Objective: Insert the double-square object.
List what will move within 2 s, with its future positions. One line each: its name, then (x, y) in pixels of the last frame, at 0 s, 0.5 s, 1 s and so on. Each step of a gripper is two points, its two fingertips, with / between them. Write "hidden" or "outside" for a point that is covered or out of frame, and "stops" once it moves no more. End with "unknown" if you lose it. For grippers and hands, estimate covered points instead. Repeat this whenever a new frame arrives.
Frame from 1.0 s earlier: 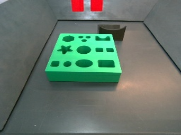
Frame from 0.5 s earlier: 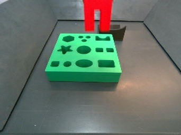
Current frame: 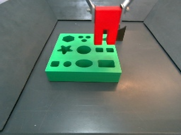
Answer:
red double-square peg: (107, 25) (107, 34) (107, 36) (108, 36) (107, 41)
robot gripper: (93, 22)/(120, 22) (94, 32)/(119, 33) (95, 34)/(118, 35) (97, 34)/(119, 35) (96, 39)/(118, 39)

